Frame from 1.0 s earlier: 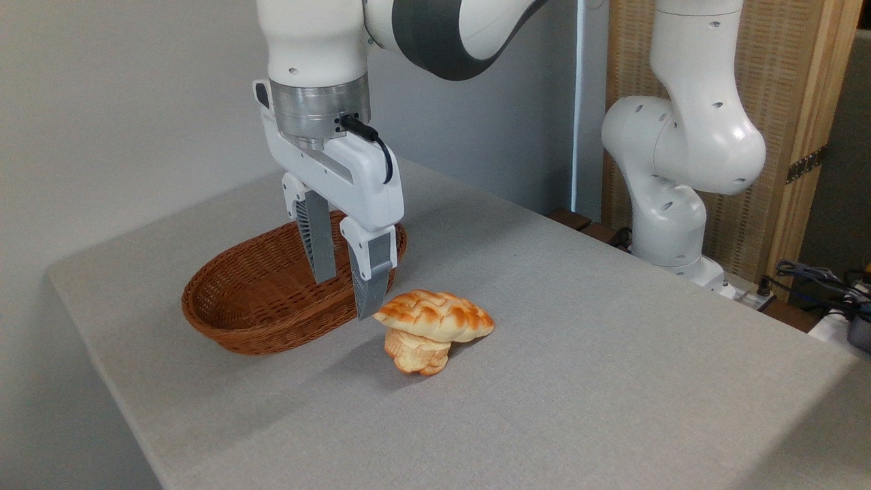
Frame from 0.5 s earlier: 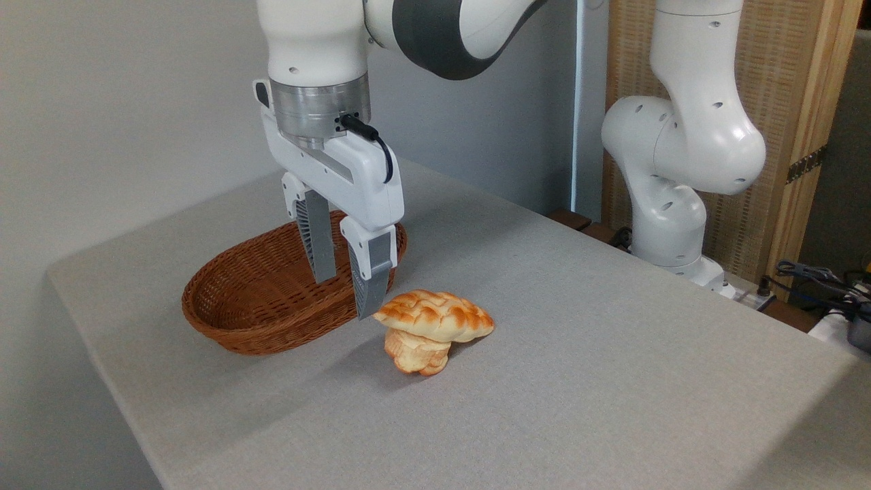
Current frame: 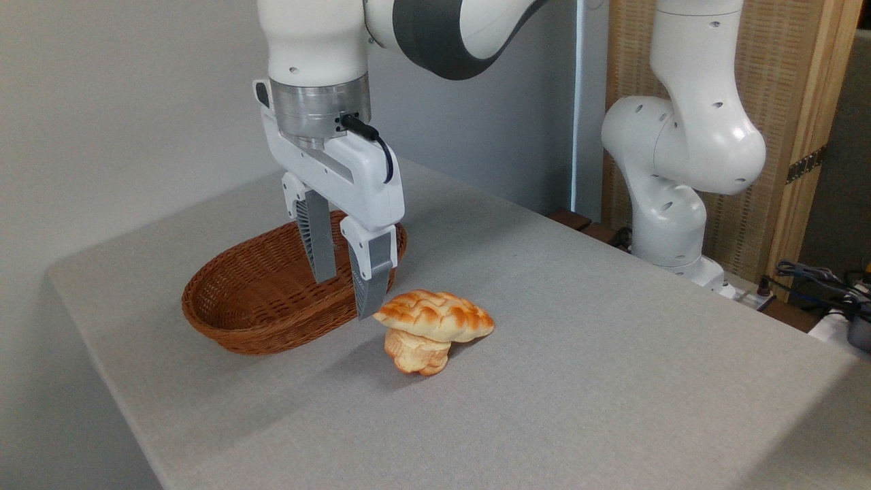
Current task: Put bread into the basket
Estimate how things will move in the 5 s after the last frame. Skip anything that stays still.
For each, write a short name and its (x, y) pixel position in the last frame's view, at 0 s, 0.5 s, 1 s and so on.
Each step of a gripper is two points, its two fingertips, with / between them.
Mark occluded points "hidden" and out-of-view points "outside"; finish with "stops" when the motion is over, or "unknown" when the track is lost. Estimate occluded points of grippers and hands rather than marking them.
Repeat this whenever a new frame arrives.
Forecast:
long golden croissant bread: (435, 316) (435, 316) (435, 316) (435, 316) (435, 316) (438, 318) (440, 317) (441, 317) (442, 320) (438, 318) (410, 280)
robot gripper: (324, 280)/(366, 317) (324, 278)/(366, 314) (328, 278)/(370, 313) (343, 276)/(385, 312) (365, 278)/(397, 316) (408, 292)/(428, 333) (428, 305)/(443, 340) (430, 310)/(442, 337) (430, 312)/(440, 331) (425, 306)/(434, 325) (397, 264)/(410, 282)

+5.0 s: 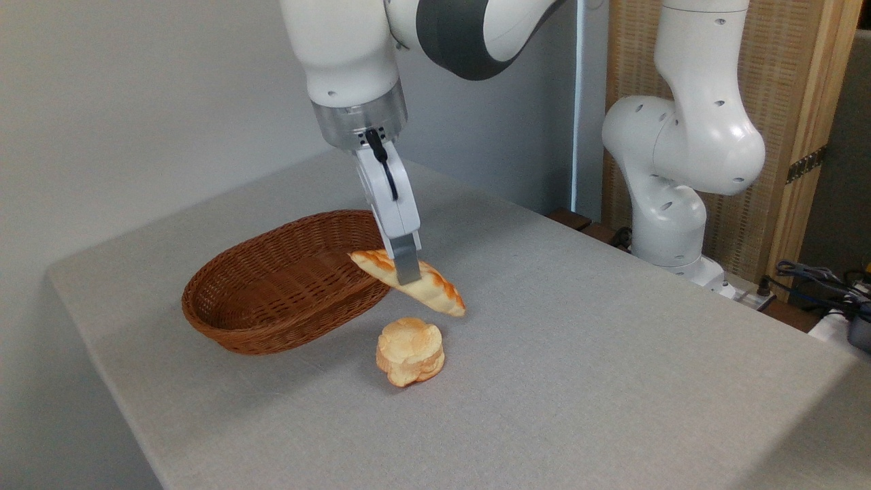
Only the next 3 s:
long golden croissant bread: (410, 280) (369, 246) (341, 227) (320, 245) (311, 267) (303, 289) (298, 302)
robot gripper: (397, 264)/(410, 282) (358, 231)/(374, 249) (327, 207)/(346, 227) (304, 211)/(331, 240) (312, 244)/(348, 275) (320, 277)/(364, 311) (325, 297)/(374, 332)

